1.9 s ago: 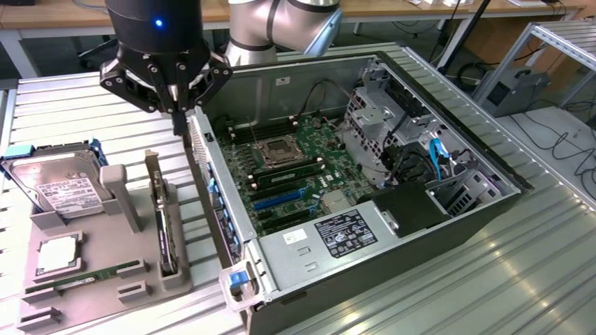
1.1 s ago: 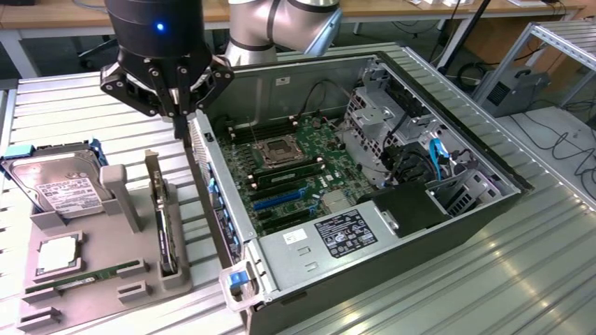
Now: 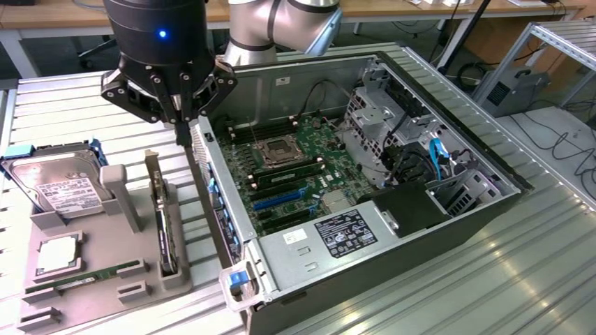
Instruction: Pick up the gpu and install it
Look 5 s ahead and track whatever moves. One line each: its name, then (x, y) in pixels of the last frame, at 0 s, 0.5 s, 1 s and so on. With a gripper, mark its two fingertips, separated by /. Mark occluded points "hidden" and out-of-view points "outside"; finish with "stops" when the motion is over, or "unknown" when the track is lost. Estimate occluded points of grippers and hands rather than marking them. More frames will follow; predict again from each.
black two-finger gripper: (180, 145)/(186, 144) (180, 146)/(187, 145) (181, 148)/(188, 147) (182, 149)/(188, 148) (182, 150)/(189, 149) (182, 151)/(189, 151) (182, 153)/(189, 152) (183, 154)/(190, 153) stops

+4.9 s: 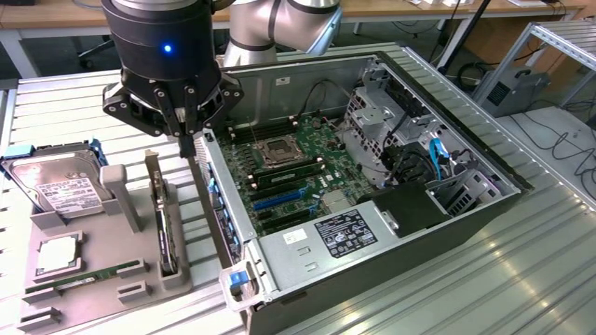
black two-finger gripper: (183, 157)/(191, 156) (184, 159)/(191, 158) (185, 160)/(191, 159) (185, 161)/(192, 160) (180, 165)/(195, 163) (167, 174)/(200, 167) (160, 177)/(194, 171) (156, 180)/(190, 173) (154, 181)/(188, 174) (152, 182)/(186, 175) (149, 183)/(184, 176)

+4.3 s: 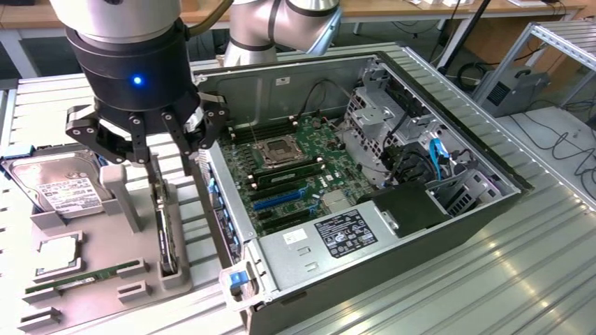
black two-finger gripper: (153, 181)/(187, 175) (150, 183)/(185, 176) (148, 184)/(183, 177) (146, 185)/(180, 178) (143, 186)/(178, 179) (142, 187)/(177, 180) (141, 189)/(175, 181) (140, 190)/(174, 183) (139, 191)/(173, 184) stops

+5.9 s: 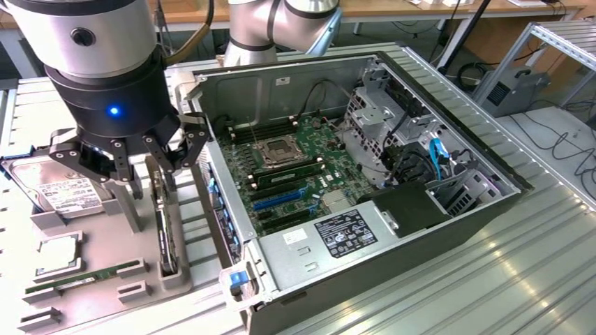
black two-finger gripper: (140, 198)/(172, 191) (140, 199)/(172, 192) (140, 201)/(172, 193) (140, 202)/(172, 195) (140, 203)/(172, 196) (141, 205)/(171, 197) (141, 206)/(171, 199) (142, 207)/(172, 200) stops

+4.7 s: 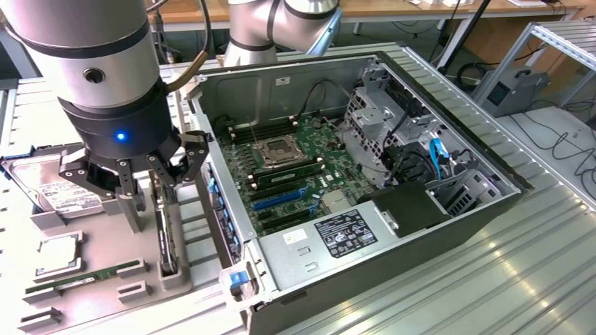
black two-finger gripper: (143, 210)/(172, 203) (143, 212)/(173, 204) (143, 213)/(173, 206) (143, 215)/(174, 207) (144, 216)/(175, 209) (144, 217)/(175, 210) (145, 219)/(175, 211) (145, 220)/(175, 213) (146, 221)/(176, 215) stops

